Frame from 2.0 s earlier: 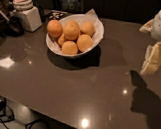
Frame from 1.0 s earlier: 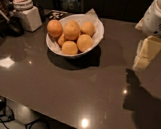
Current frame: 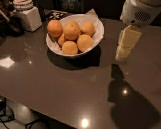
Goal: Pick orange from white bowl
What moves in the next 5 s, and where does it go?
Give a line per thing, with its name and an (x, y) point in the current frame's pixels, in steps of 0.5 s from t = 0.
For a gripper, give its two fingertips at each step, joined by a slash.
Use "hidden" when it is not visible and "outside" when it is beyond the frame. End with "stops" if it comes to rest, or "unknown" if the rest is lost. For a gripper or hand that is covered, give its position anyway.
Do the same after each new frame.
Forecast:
robot gripper: (119, 60)/(121, 20) (113, 56)/(116, 17) (107, 51)/(111, 15) (102, 49)/(105, 13) (98, 45)/(101, 11) (89, 40)/(94, 7) (85, 38)/(89, 7) (78, 34)/(83, 7) (73, 32)/(78, 7) (71, 32)/(76, 10) (70, 34)/(75, 14)

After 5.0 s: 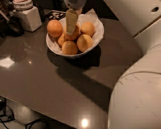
orange: (71, 32) (71, 32) (71, 32) (71, 32) (71, 32) (71, 31) (70, 30) (71, 26) (73, 27) (75, 32) (78, 37)
robot gripper: (70, 34)/(75, 14) (71, 35)/(76, 17) (70, 37)/(75, 20) (70, 39)/(75, 22) (71, 40)/(74, 26) (70, 39)/(74, 25) (69, 38)/(73, 24) (70, 35)/(73, 20) (73, 37)/(76, 21) (74, 42)/(78, 25) (76, 48)/(81, 29)

